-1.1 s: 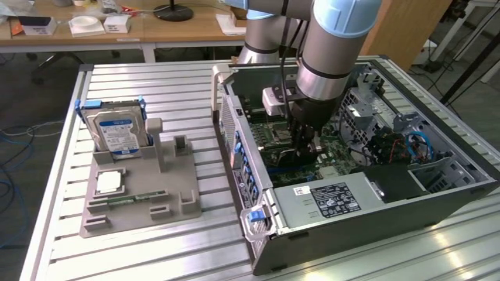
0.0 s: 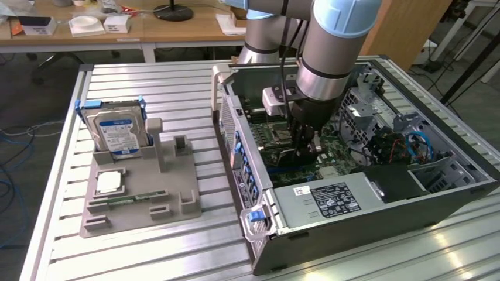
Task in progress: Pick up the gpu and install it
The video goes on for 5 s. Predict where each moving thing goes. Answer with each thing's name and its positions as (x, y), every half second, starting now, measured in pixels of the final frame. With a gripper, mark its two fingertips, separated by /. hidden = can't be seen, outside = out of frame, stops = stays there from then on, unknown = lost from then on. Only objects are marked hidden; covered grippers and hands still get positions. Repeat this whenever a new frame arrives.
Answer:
gripper: (293, 153)/(296, 159) (293, 153)/(296, 159) (293, 154)/(295, 160) (293, 154)/(295, 160) (293, 154)/(295, 160) (293, 154)/(295, 160) (293, 154)/(295, 160) (292, 153)/(296, 161) (293, 150)/(297, 161) (295, 143)/(300, 154) (296, 143)/(300, 151)

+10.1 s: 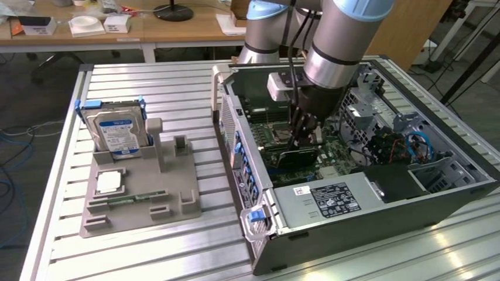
gripper: (292, 149)/(292, 149) (291, 146)/(291, 146) (282, 147)/(282, 147) (276, 147)/(276, 148) (271, 147)/(271, 147) (266, 147)/(266, 147) (262, 147)/(262, 147) (259, 146)/(260, 146) stops

